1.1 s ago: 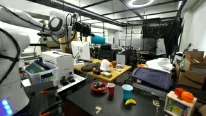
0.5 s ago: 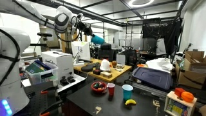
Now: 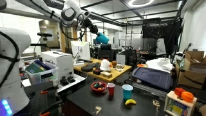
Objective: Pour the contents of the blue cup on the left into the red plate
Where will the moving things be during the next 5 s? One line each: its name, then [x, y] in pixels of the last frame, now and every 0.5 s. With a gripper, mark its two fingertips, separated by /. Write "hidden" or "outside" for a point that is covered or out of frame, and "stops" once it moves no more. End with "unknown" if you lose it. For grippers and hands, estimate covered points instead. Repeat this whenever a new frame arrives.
blue plastic cup: [102, 39] [106, 44] [105, 53] [103, 64] [102, 74] [103, 82] [103, 91] [104, 96] [105, 97] stops
gripper: [100, 35]/[100, 35] [104, 40]/[104, 40] [106, 48]/[106, 48] [103, 61]/[103, 61] [100, 72]/[100, 71] [101, 81]/[101, 80] [102, 89]/[102, 89] [102, 95]/[102, 94] [103, 96]/[103, 94] [104, 99]/[103, 93] [102, 91]/[101, 86]

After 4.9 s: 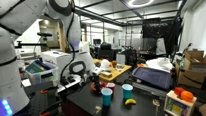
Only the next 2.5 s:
gripper: [102, 95]/[101, 89] [106, 80]/[105, 77] [100, 67]/[99, 66] [95, 59]/[94, 59] [99, 55]/[97, 55] [99, 52]/[97, 52]

